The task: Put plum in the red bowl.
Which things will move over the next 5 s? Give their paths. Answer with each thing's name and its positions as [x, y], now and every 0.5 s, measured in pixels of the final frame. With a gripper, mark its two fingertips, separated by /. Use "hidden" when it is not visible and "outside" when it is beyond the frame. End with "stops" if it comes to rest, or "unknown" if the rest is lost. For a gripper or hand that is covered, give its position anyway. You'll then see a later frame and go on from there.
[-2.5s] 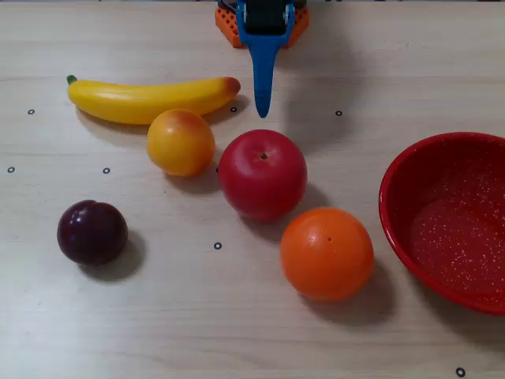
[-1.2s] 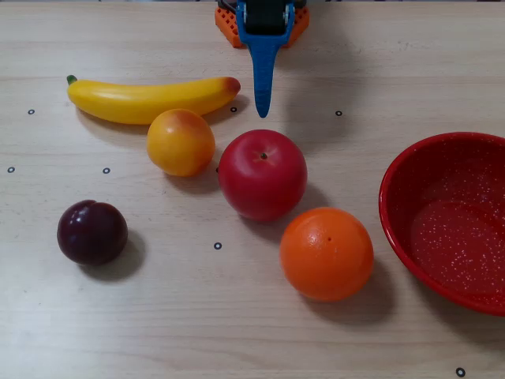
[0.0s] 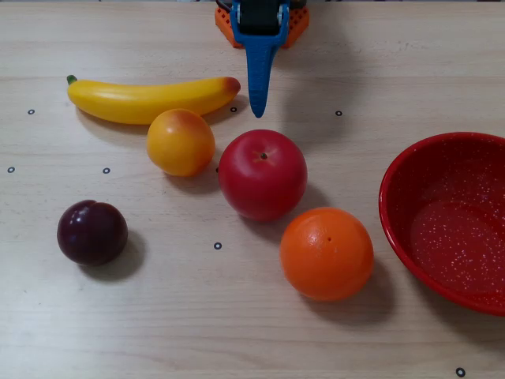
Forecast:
blue robot gripper: [258, 113]/[258, 116] [252, 115]/[252, 118] [231, 101]/[230, 105] [199, 95]/[197, 98] [148, 105]/[143, 112] [113, 127]/[99, 150] [108, 149]/[79, 196] [110, 171]/[69, 232] [114, 182]/[65, 245] [116, 191]/[65, 256] [116, 201]/[64, 266]

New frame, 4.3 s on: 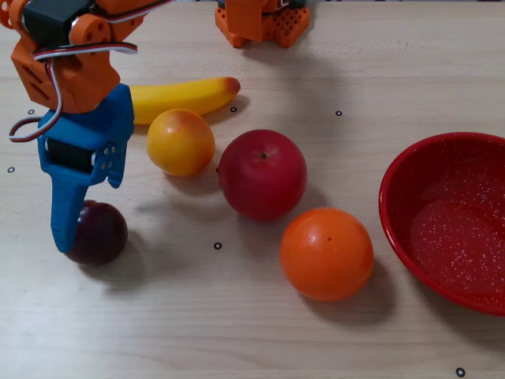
blue robot gripper: [115, 186]/[64, 251] [117, 199]/[65, 264] [115, 205]/[63, 270] [113, 210]/[60, 277] [120, 218]/[71, 284] [129, 225]/[87, 291] [127, 227]/[84, 294] [126, 227]/[84, 294] [121, 223]/[76, 291] [114, 217]/[66, 286] [111, 214]/[61, 283]

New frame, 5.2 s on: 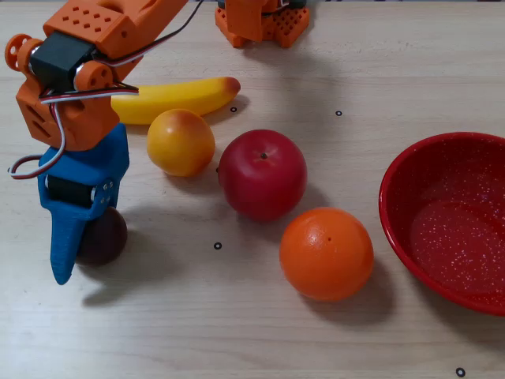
dark purple plum: [92, 233] [92, 233] [95, 231] [121, 198] [147, 166] [174, 133] [391, 44] [494, 34] [496, 106] [481, 174] [473, 226]
blue robot gripper: [111, 215]/[62, 283] [110, 214]/[62, 280] [110, 213]/[69, 273] [133, 191]/[100, 242] [157, 168]/[130, 212] [180, 145]/[161, 181] [369, 68]/[407, 76] [458, 57]/[503, 58] [459, 117]/[503, 131] [446, 178]/[503, 200] [438, 210]/[503, 238]

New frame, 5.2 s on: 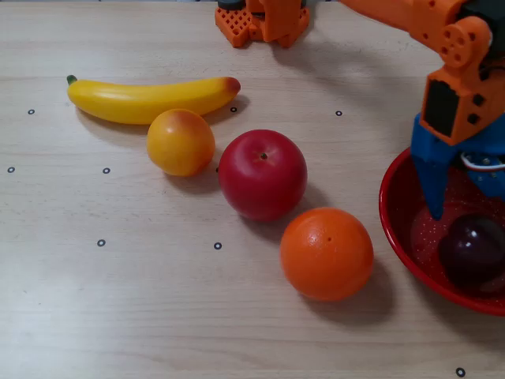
dark purple plum: [472, 246] [466, 234] [464, 229] stops
blue robot gripper: [436, 218]/[503, 249] [443, 186]/[503, 205] [412, 137]/[448, 148] [368, 88]/[372, 94] outside [255, 60]/[255, 63] [260, 103]/[262, 107] [261, 113]/[263, 117] stops

